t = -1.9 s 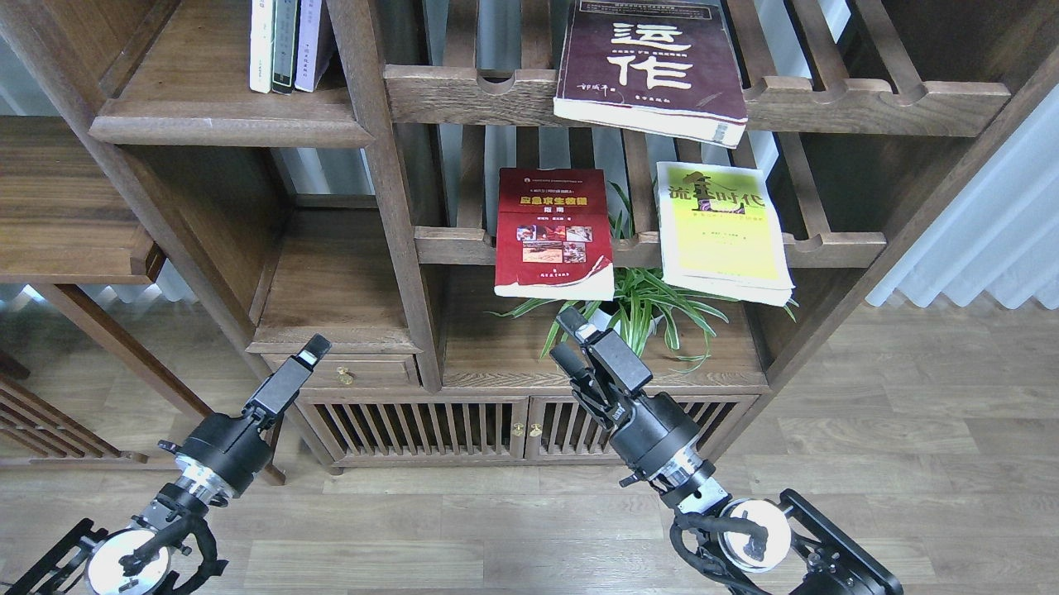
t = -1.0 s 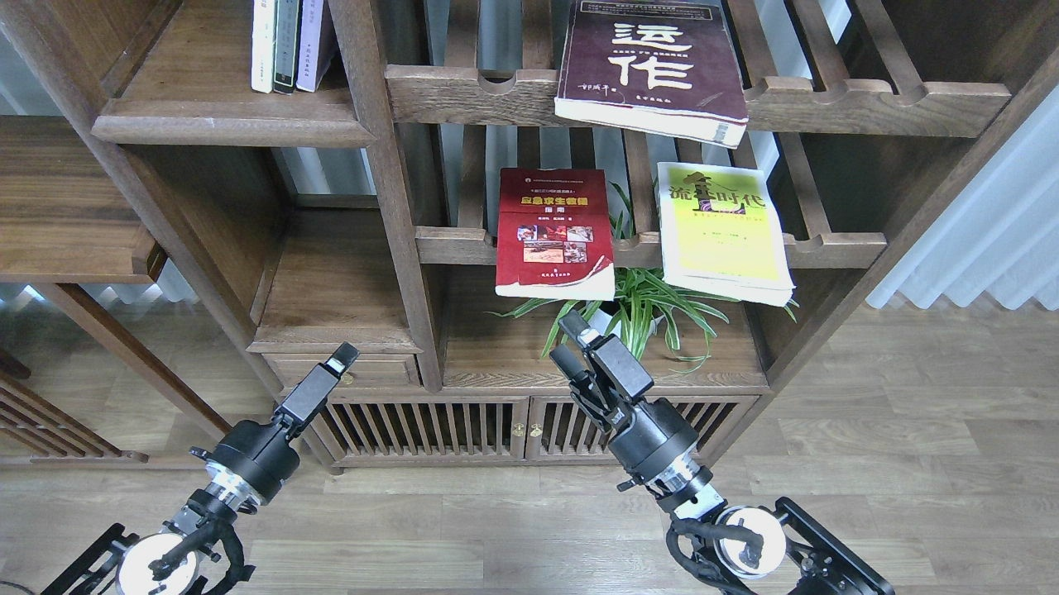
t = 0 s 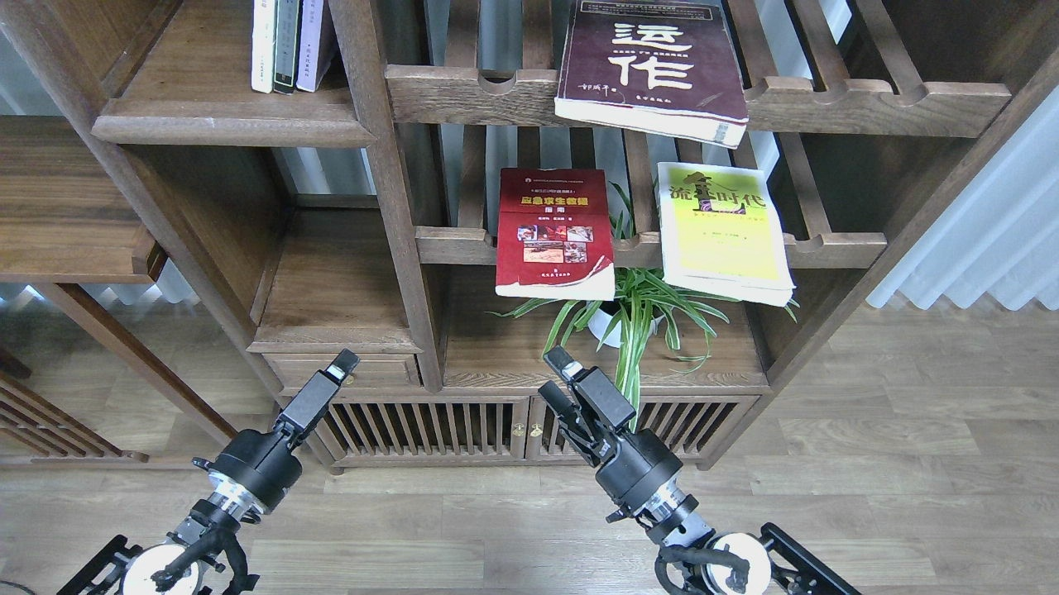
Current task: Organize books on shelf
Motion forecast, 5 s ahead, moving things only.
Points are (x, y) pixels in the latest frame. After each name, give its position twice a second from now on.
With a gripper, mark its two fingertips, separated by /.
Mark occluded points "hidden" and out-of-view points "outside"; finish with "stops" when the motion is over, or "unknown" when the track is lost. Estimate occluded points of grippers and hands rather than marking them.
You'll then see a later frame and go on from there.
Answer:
yellow-green book: (723, 233) (723, 233) (723, 233) (723, 233) (723, 233) (723, 233) (723, 233) (720, 231) (707, 226) (704, 207) (650, 236)
robot's left gripper: (321, 342)/(379, 390) (303, 336)/(365, 381) (300, 332)/(363, 376) (289, 328)/(353, 370) (279, 324)/(345, 364) (270, 319)/(338, 357) (266, 318)/(335, 355) (255, 313)/(326, 347) (248, 311)/(320, 344) (253, 318)/(324, 350) (254, 322)/(324, 354)
robot's right gripper: (570, 352)/(512, 396) (623, 341)/(563, 371) (644, 343)/(584, 367) (644, 348)/(585, 371) (671, 330)/(610, 348) (703, 292)/(642, 305) (735, 283)/(682, 286) (732, 274)/(721, 273) (719, 263)/(716, 263) (727, 227)/(723, 227) (649, 295)/(646, 295)

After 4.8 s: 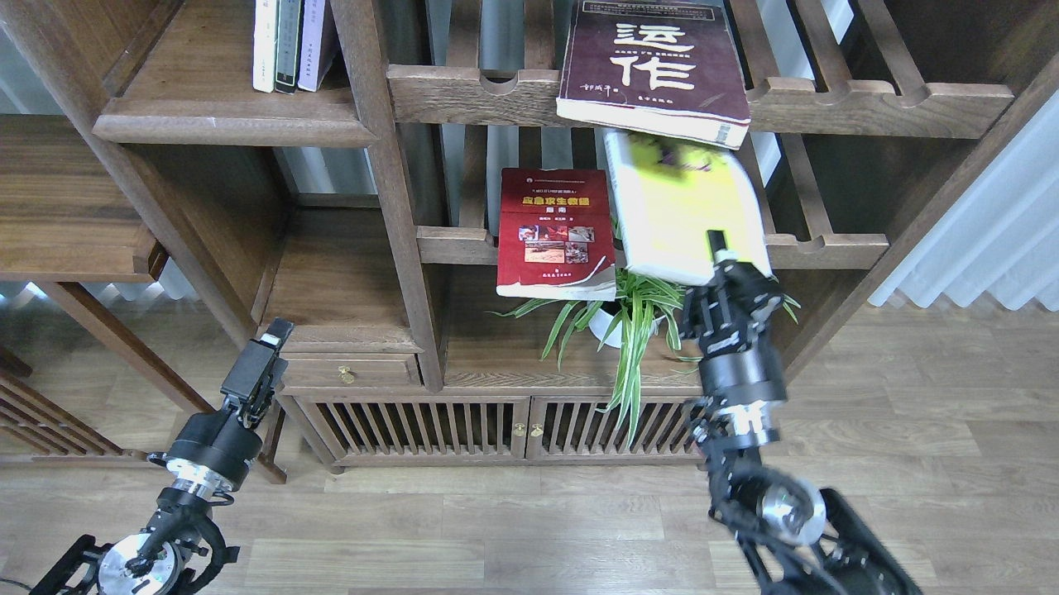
yellow-green book: (687, 205) (598, 280) (524, 347) (485, 387) (470, 403) (461, 417) (452, 431) (456, 436) (458, 438) (453, 442) (442, 445)
robot's left gripper: (254, 320)/(325, 352) (255, 324)/(325, 357) (283, 330)/(353, 362) (277, 300)/(350, 332) (308, 329)/(372, 377) (325, 323)/(388, 371) (376, 343)/(427, 387) (411, 371)/(453, 413) (416, 362)/(433, 377) (417, 390)/(420, 394) (383, 400)/(386, 403)
robot's right gripper: (678, 257)/(675, 258) (607, 338)/(604, 339) (555, 389)/(551, 390) (526, 419)/(522, 421) (515, 420)/(511, 422) (488, 448)/(484, 451) (473, 465)/(469, 468) (473, 467)/(469, 470) (465, 478)/(462, 481) (466, 481)/(462, 485) (483, 474)/(477, 480)

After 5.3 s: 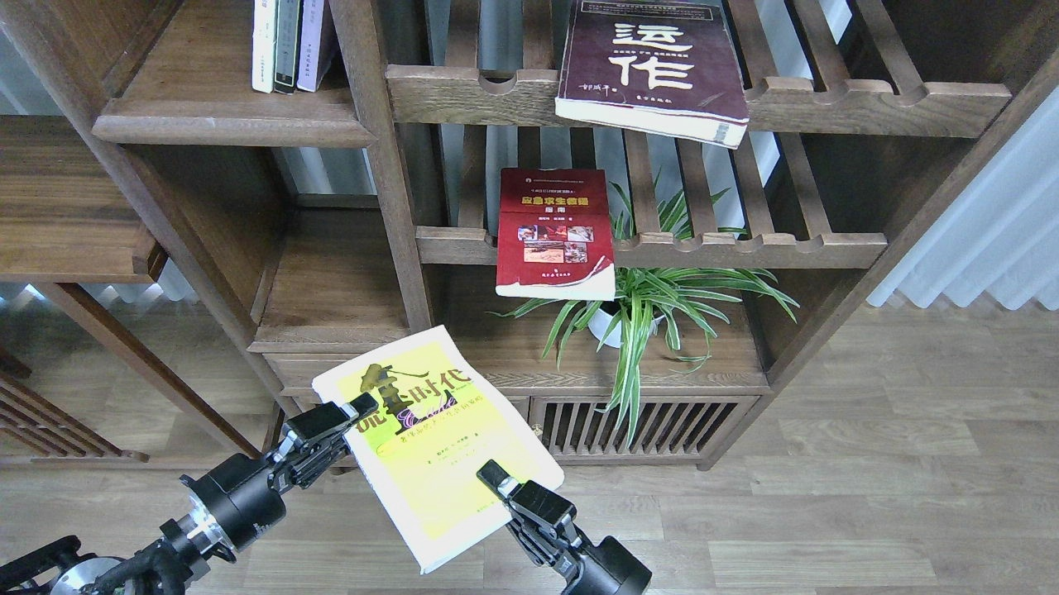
yellow-green book: (437, 446) (416, 441) (344, 446) (164, 307) (91, 188) (58, 109) (39, 48) (34, 38) (40, 16) (44, 15) hidden
robot's left gripper: (379, 401)/(381, 403) (363, 398)/(365, 401) (301, 391)/(303, 394) (100, 252)/(104, 255) (16, 92)/(21, 97) outside outside outside outside outside outside
robot's right gripper: (488, 472)/(481, 478) (522, 458)/(467, 513) (558, 445)/(501, 496) (578, 422)/(521, 466) (575, 417)/(517, 460) (573, 421)/(515, 465) stops

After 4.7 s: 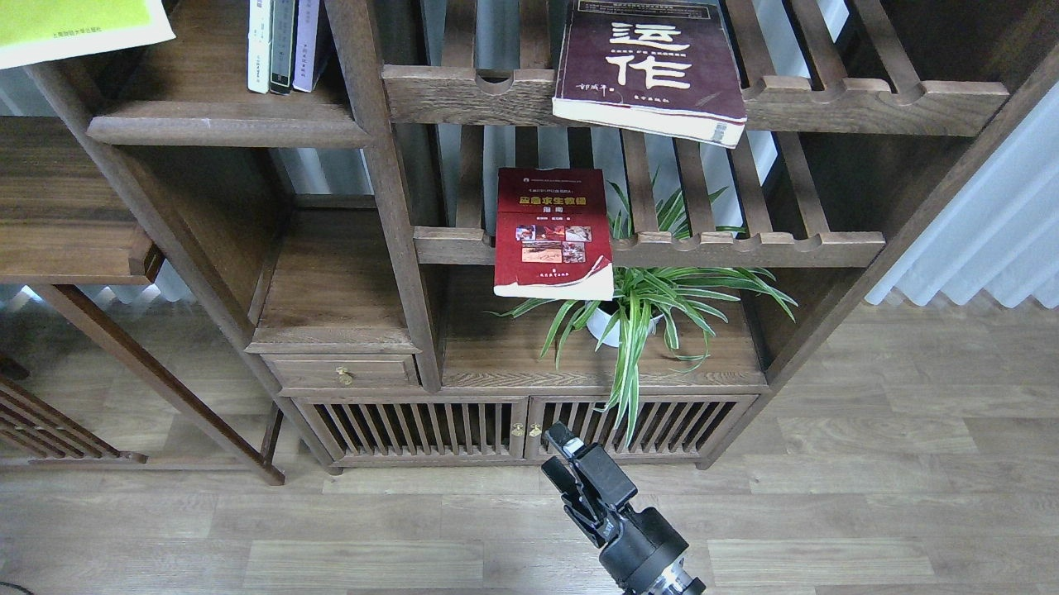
yellow-green book: (63, 8) hidden hidden hidden hidden hidden (214, 6) (203, 28) (195, 40) stops
robot's left gripper: outside outside outside outside outside outside outside outside outside outside (70, 5)/(115, 112)
robot's right gripper: (572, 426)/(515, 470) (573, 428)/(516, 472) (574, 430)/(517, 474) (576, 437)/(518, 481) (575, 439)/(518, 482) (575, 439)/(518, 482) (576, 439)/(519, 483) (577, 439)/(519, 482) (576, 433)/(518, 476) (561, 384)/(503, 428) (549, 268)/(483, 320)

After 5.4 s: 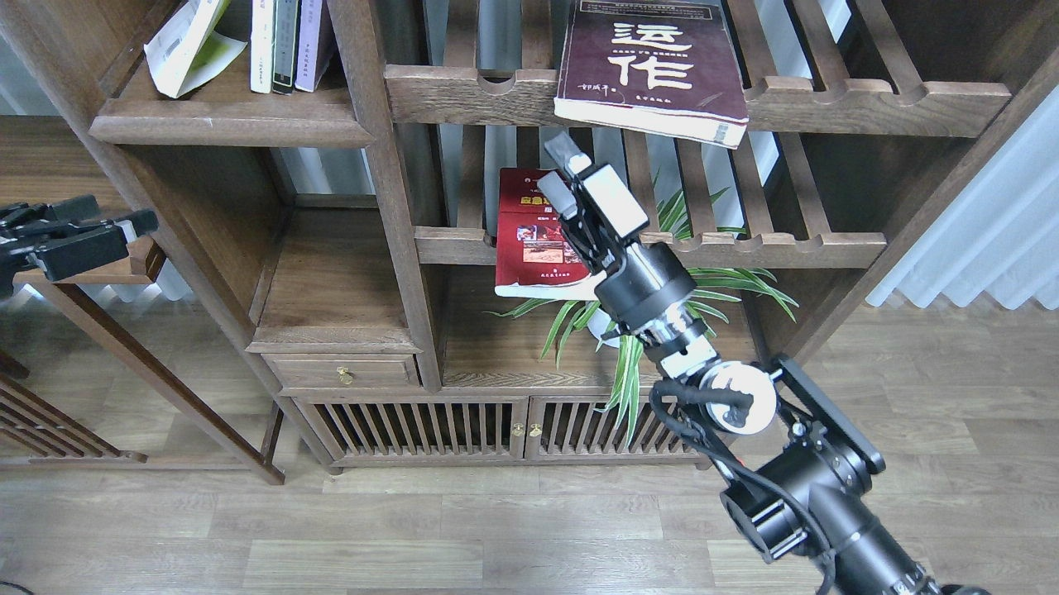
maroon book with large white characters: (650, 66) (650, 66) (665, 77) (690, 125) (780, 319) (798, 395) (653, 436) (506, 434) (449, 444) (455, 458) (422, 448)
robot's left gripper: (118, 163)/(143, 248) (122, 172)/(150, 256) (123, 173)/(151, 256) (128, 183)/(158, 265) (178, 217)/(208, 294) (260, 306)/(292, 374) (334, 380)/(386, 432) (335, 397)/(398, 438) (382, 425)/(436, 466) (439, 444)/(441, 445) (421, 453)/(422, 453)
robot's right gripper: (581, 146)/(509, 194) (633, 87)/(563, 120) (633, 84)/(629, 85) (675, 93)/(671, 94) (775, 328)/(771, 328) (819, 437)/(815, 438) (667, 453)/(664, 455) (530, 459)/(526, 462) (459, 471)/(455, 474) (436, 518)/(432, 521) (489, 476)/(470, 491)

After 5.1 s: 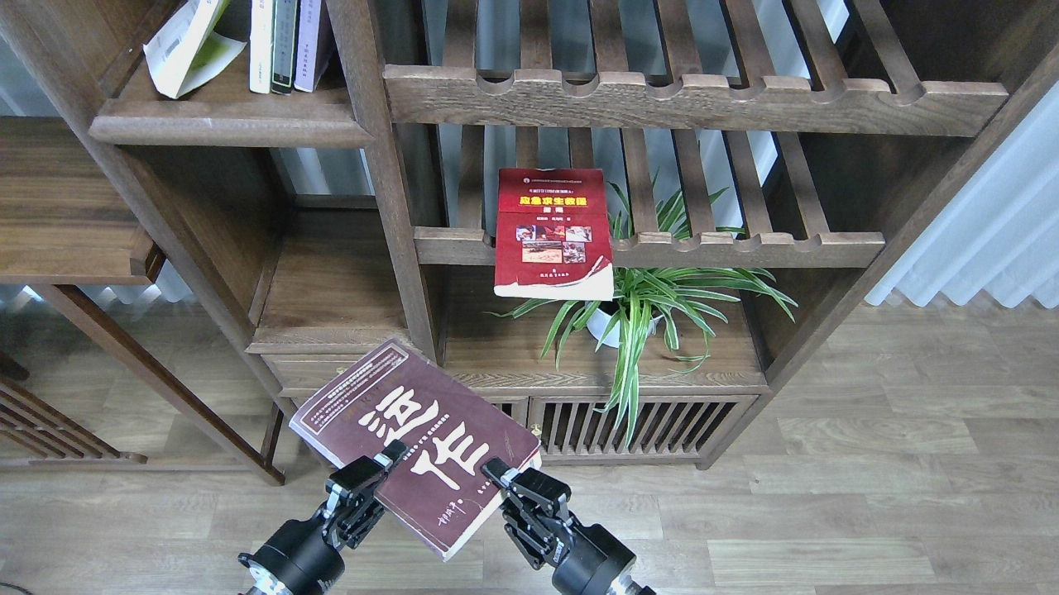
yellow-green book: (195, 40) (195, 40) (199, 29) (199, 13) stops
maroon book with large white characters: (415, 446) (295, 357) (152, 77) (112, 8) hidden (187, 3) (230, 10) (234, 19) (236, 28) stops
robot's left gripper: (414, 448)/(415, 449) (305, 365)/(306, 366) (193, 6)/(195, 7) outside outside outside outside outside outside outside/(126, 45) (150, 219)/(190, 289)
robot's right gripper: (515, 465)/(464, 506) (578, 464)/(527, 507) (569, 466)/(518, 509) (595, 402)/(540, 436) (593, 405)/(537, 440) (595, 405)/(539, 440) (594, 404)/(538, 439) (601, 398)/(545, 431) (619, 377)/(563, 411) (606, 365)/(551, 405) (550, 371)/(492, 412)

